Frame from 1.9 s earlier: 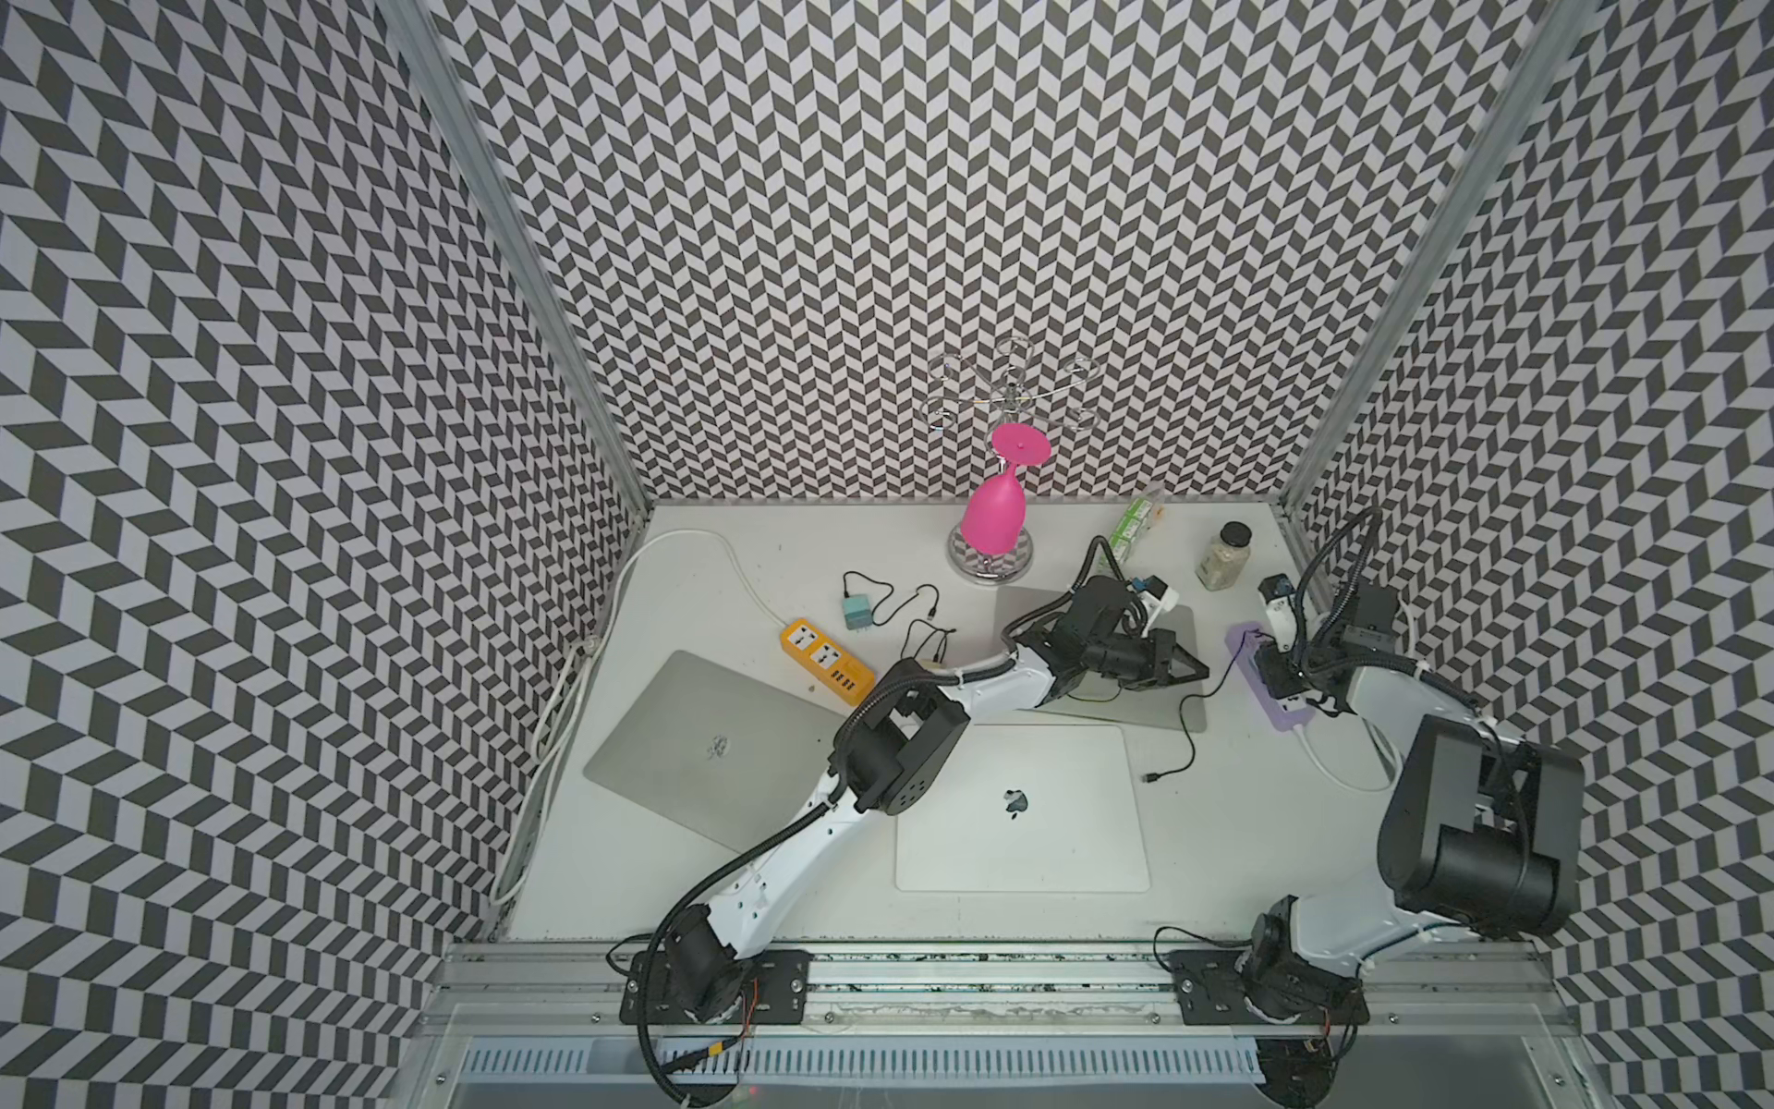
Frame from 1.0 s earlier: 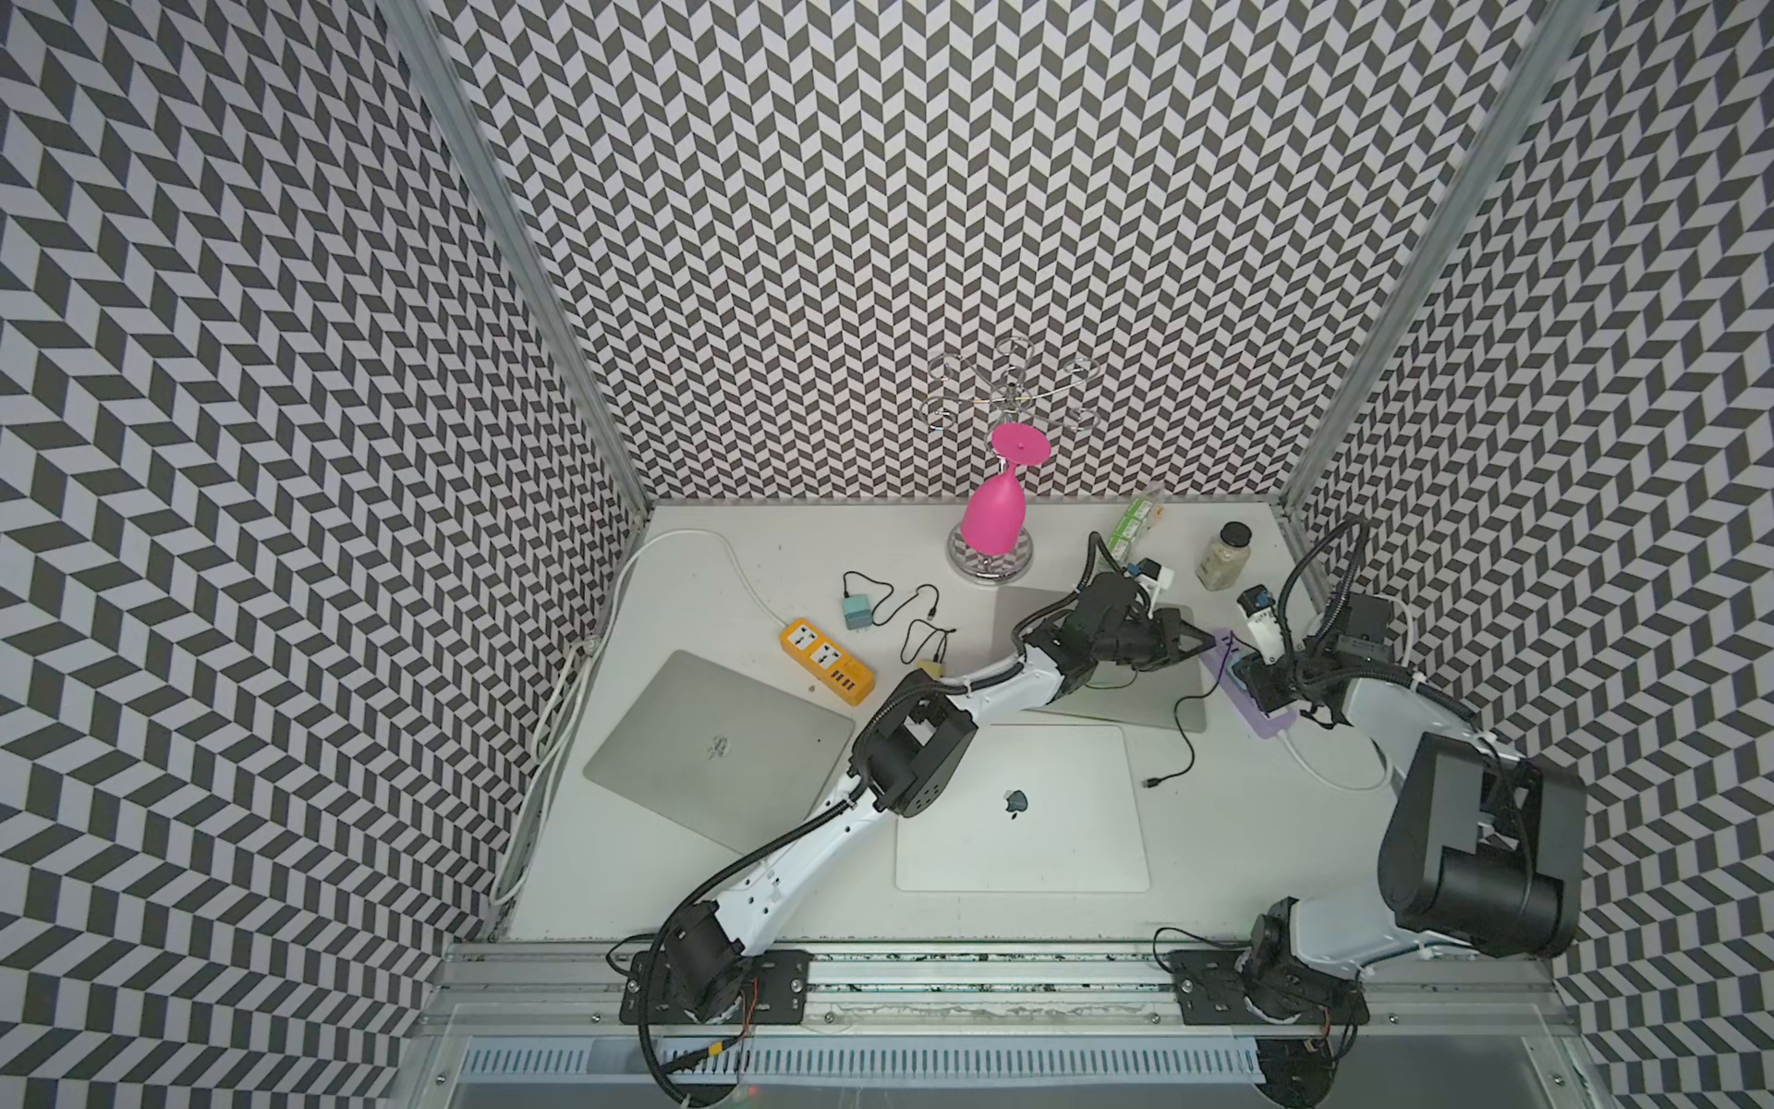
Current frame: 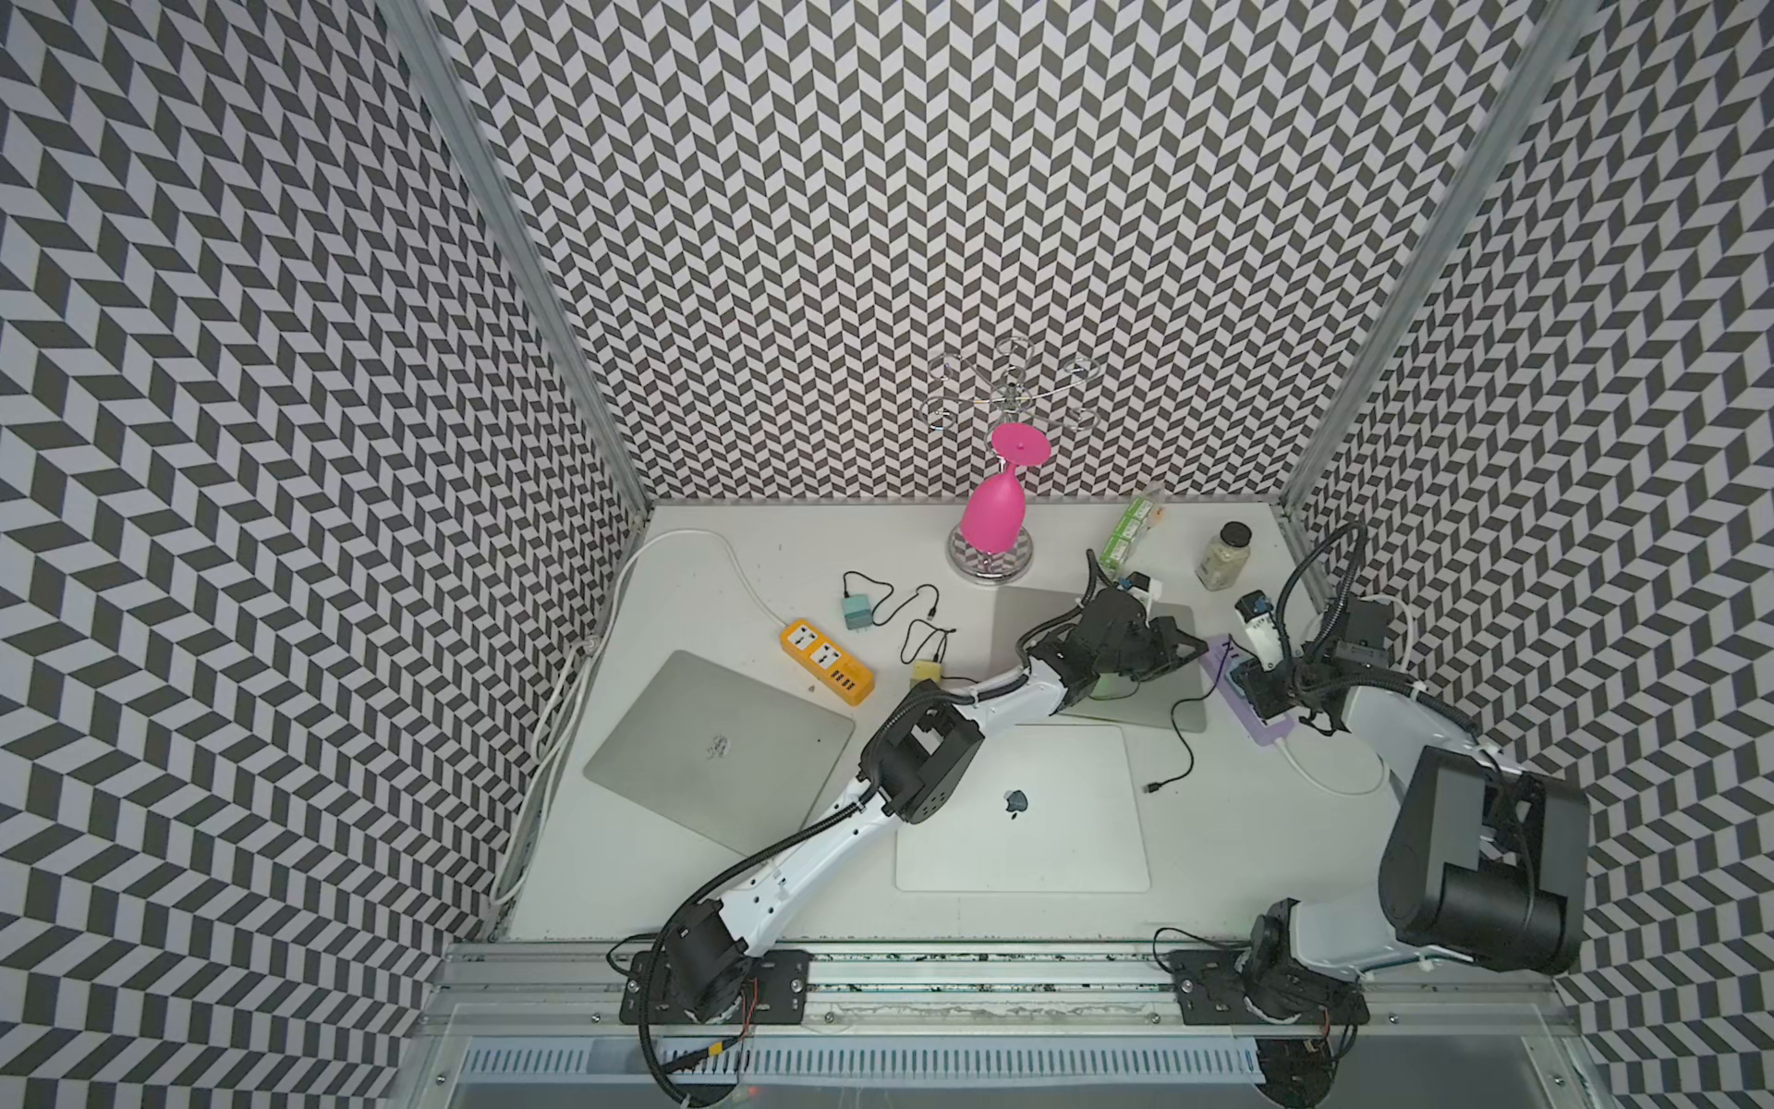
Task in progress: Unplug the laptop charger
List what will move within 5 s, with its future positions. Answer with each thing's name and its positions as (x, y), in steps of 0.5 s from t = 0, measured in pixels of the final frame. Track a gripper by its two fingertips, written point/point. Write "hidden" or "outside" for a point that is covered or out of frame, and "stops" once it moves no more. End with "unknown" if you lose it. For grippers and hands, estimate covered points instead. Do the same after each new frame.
left gripper: (1209, 652)/(1206, 643) (1207, 655)/(1206, 645) (1209, 624)/(1209, 613) (1200, 618)/(1200, 609) (1184, 634)/(1184, 626) (1189, 700)/(1191, 691) (1254, 722)/(1249, 709) (1249, 714)/(1237, 691) (1253, 701)/(1228, 674) stops
right gripper: (1233, 676)/(1253, 660) (1231, 678)/(1251, 662) (1231, 681)/(1250, 664) (1231, 677)/(1248, 660) (1266, 606)/(1267, 585) (1290, 609)/(1298, 592) (1289, 682)/(1292, 671) (1291, 697)/(1294, 688) (1286, 704)/(1289, 696) (1277, 716)/(1282, 703) (1274, 717)/(1280, 704)

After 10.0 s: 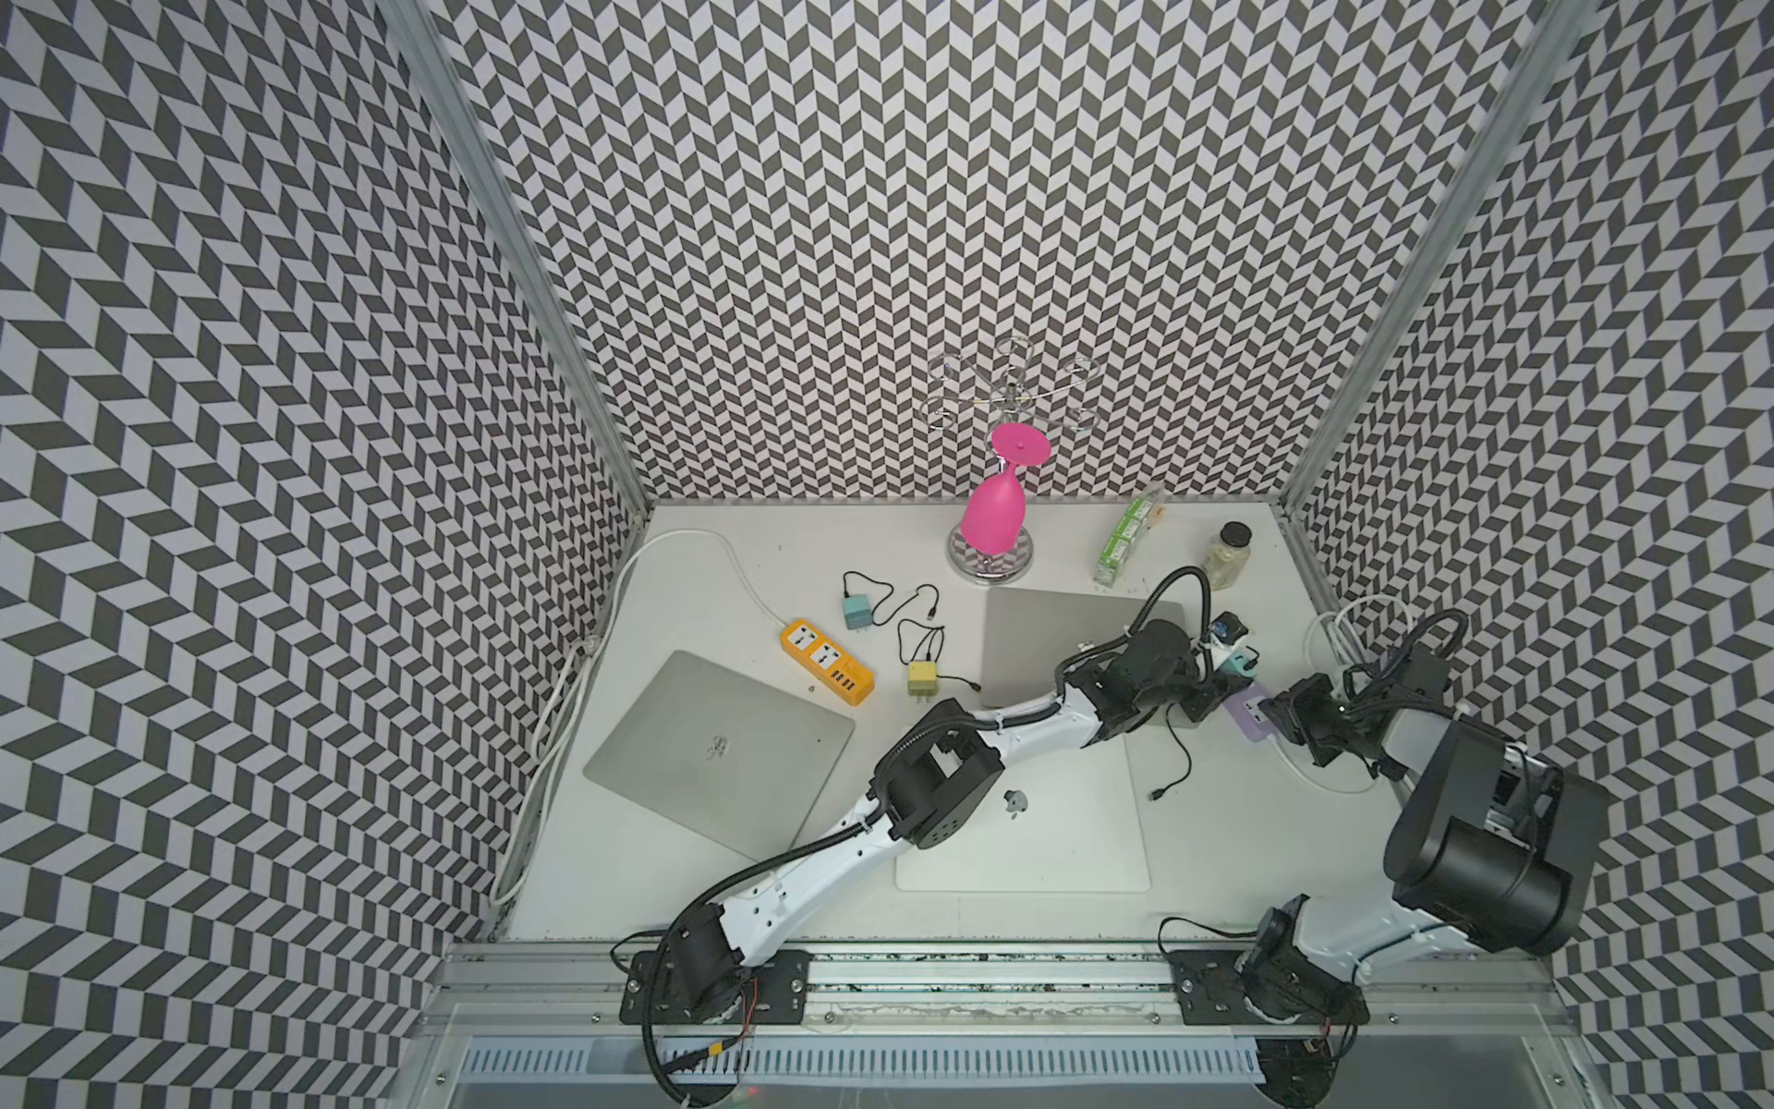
teal charger with black cable: (1239, 665) (1247, 652) (1243, 614) (1241, 613) (1258, 690) hidden hidden hidden (1197, 793) stops
left gripper: (1253, 679)/(1225, 663) (1261, 668)/(1233, 646) (1259, 631)/(1230, 608) (1256, 632)/(1227, 607) (1268, 725)/(1244, 701) (1254, 800)/(1232, 781) (1221, 810)/(1199, 789) (1223, 810)/(1181, 790) (1215, 758)/(1169, 732) (981, 640)/(926, 619) (765, 637)/(698, 639)
right gripper: (1258, 707)/(1267, 696) (1258, 707)/(1267, 696) (1264, 715)/(1271, 704) (1297, 674)/(1303, 662) (1399, 561)/(1404, 545) (1403, 553)/(1409, 539) (1393, 559)/(1399, 545) (1393, 562)/(1399, 548) (1354, 554)/(1367, 534) (1242, 591)/(1255, 556) (1197, 683)/(1218, 637)

